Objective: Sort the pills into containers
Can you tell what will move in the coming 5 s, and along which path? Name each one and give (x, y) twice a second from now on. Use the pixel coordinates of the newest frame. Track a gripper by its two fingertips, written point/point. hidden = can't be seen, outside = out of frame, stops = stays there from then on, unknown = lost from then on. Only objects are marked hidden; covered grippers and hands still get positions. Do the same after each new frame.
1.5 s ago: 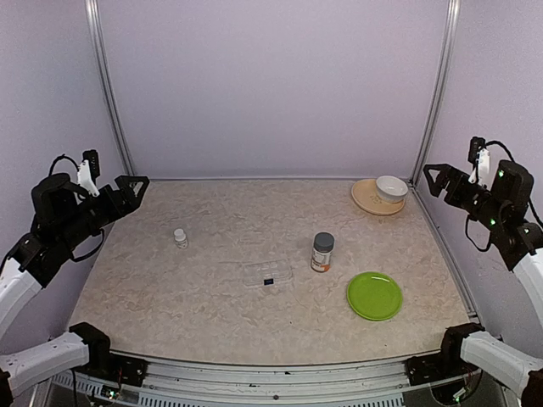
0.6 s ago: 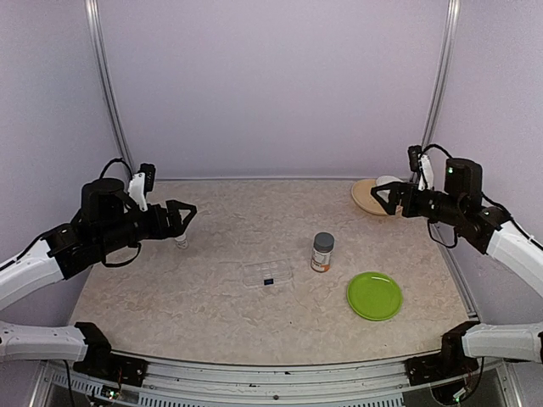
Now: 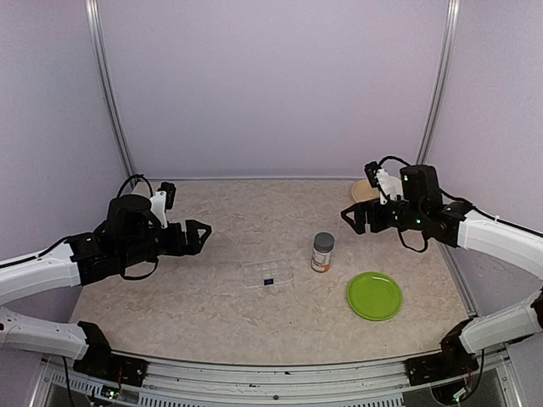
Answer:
grey-capped pill bottle: (322, 252) (322, 252) (322, 252) (322, 252) (323, 251) (325, 250) (332, 243) (335, 239) stops
robot's left gripper: (181, 229)/(210, 229) (185, 235)/(214, 234) (189, 240)/(217, 239) (190, 242)/(219, 241) (191, 242)/(219, 242) (191, 242)/(219, 242) (191, 242)/(220, 241) (194, 245)/(222, 246) (216, 247)/(243, 259) (251, 244)/(268, 270) (254, 263)/(263, 288)
robot's right gripper: (342, 214)/(368, 206) (319, 226)/(345, 212) (310, 237)/(337, 221) (312, 241)/(337, 226) (313, 242)/(335, 229) (315, 240)/(330, 231) (326, 231)/(341, 224) (319, 220)/(340, 210) (317, 211)/(340, 198) (323, 224)/(346, 209) (322, 235)/(344, 220)

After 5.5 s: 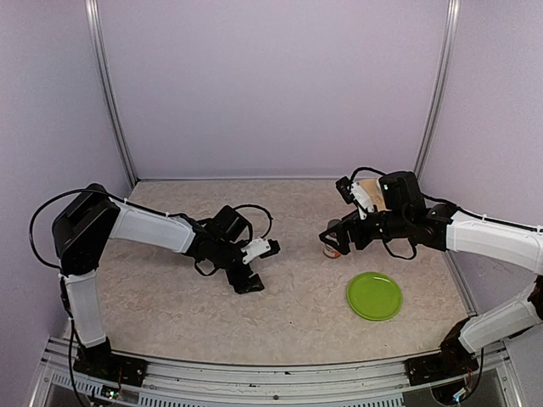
clear plastic pill organizer: (253, 259) (263, 256) (268, 258) (272, 258) (277, 253) (280, 253) (282, 256) (283, 259) (287, 261) stops
robot's left gripper: (254, 265)/(263, 289) (253, 263)/(259, 277) (253, 270)/(256, 275) (255, 269)/(258, 274) (261, 266)/(264, 272) (261, 264)/(265, 271) (267, 267)/(270, 274) (267, 268)/(271, 275) (270, 271)/(274, 277) (270, 270)/(274, 277) (266, 261)/(281, 285)
robot's right gripper: (320, 237)/(341, 221) (319, 238)/(341, 222) (318, 238)/(340, 223) (317, 236)/(339, 223) (314, 229)/(332, 220) (307, 232)/(317, 226) (297, 243)/(307, 240) (294, 246)/(301, 243) (291, 247)/(297, 245) stops

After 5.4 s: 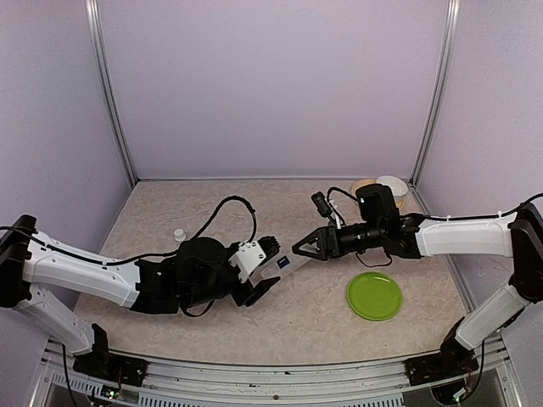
robot's left gripper: (263, 254)/(279, 279) (276, 254)/(286, 272) (278, 252)/(285, 266) (283, 257)/(288, 265) (283, 257)/(286, 263) (281, 258)/(284, 263) (270, 242)/(283, 266) (270, 250)/(284, 276) (275, 255)/(284, 271) (274, 249)/(282, 263) (274, 247)/(283, 262)

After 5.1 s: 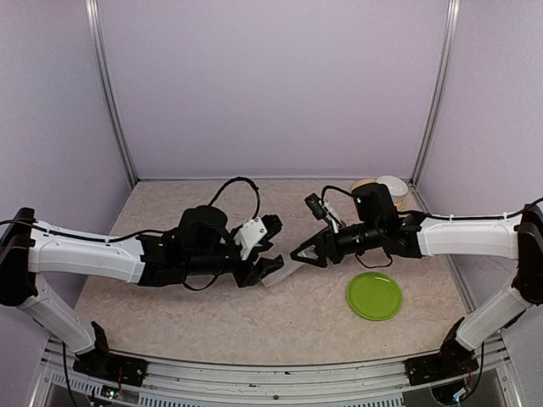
clear plastic pill organizer: (284, 268) (282, 276) (284, 279) (285, 281) (286, 283) (286, 286) (285, 288) (286, 289) (285, 294) (287, 298) (289, 300)
robot's left gripper: (273, 247)/(282, 264) (272, 251)/(278, 267) (281, 268)/(283, 278) (284, 278)/(284, 279) (285, 280)/(285, 280) (281, 272)/(281, 272) (275, 272)/(275, 272) (276, 273)/(276, 273) (275, 279)/(275, 279) stops
robot's right gripper: (291, 256)/(300, 249) (293, 267)/(299, 256) (295, 273)/(299, 259) (296, 273)/(299, 258) (297, 275)/(300, 260) (292, 280)/(298, 263) (288, 272)/(298, 251) (292, 271)/(295, 250) (293, 279)/(292, 260) (287, 289)/(284, 275) (283, 288)/(282, 282)

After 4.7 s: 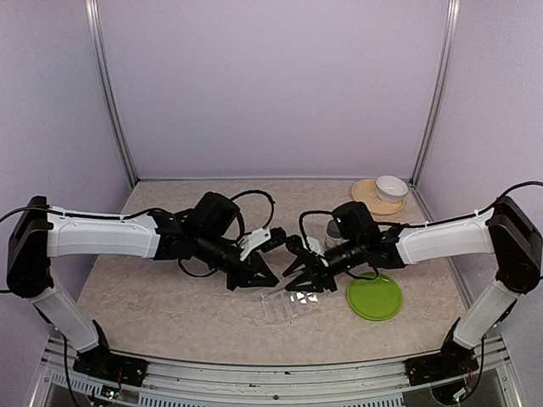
clear plastic pill organizer: (288, 299) (290, 301) (290, 298) (285, 275) (282, 257) (285, 250) (285, 246) (282, 248) (280, 247) stops
robot's left gripper: (276, 283)/(276, 283) (275, 282)/(276, 282) (272, 266)/(276, 282) (252, 241)/(267, 263) (249, 239)/(266, 256) (259, 248)/(268, 261) (267, 251)/(268, 257) (266, 254)/(267, 258) (265, 249)/(267, 257) (262, 252)/(264, 260) (259, 255)/(260, 259)
robot's right gripper: (285, 289)/(283, 278) (283, 286)/(282, 283) (283, 280)/(283, 279) (283, 254)/(284, 253) (285, 239)/(286, 238) (290, 229)/(291, 227) (290, 225)/(290, 223) (288, 227)/(289, 226) (285, 223)/(286, 223) stops

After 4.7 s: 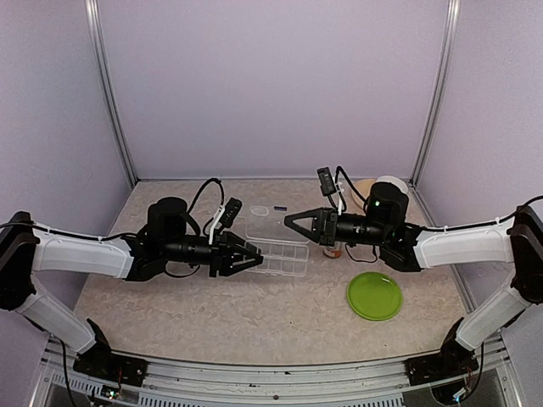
clear plastic pill organizer: (277, 243) (275, 244) (273, 238) (273, 242) (274, 247) (275, 247) (273, 242) (274, 231) (279, 242) (274, 250) (269, 255)
robot's left gripper: (261, 254)/(263, 260) (258, 255)/(259, 259) (255, 249)/(256, 252) (258, 255)/(259, 258) (259, 257)/(260, 259) (260, 257)/(261, 260) (260, 253)/(263, 253) (263, 239)/(266, 239) (265, 241)/(269, 239) (258, 253)/(263, 250) (250, 263)/(263, 258)
robot's right gripper: (285, 220)/(286, 219) (284, 222)/(285, 223) (285, 223)/(289, 226) (287, 215)/(306, 216) (290, 219)/(314, 217) (289, 219)/(313, 217) (300, 194)/(325, 192) (315, 196)/(341, 194) (321, 201)/(348, 200) stops

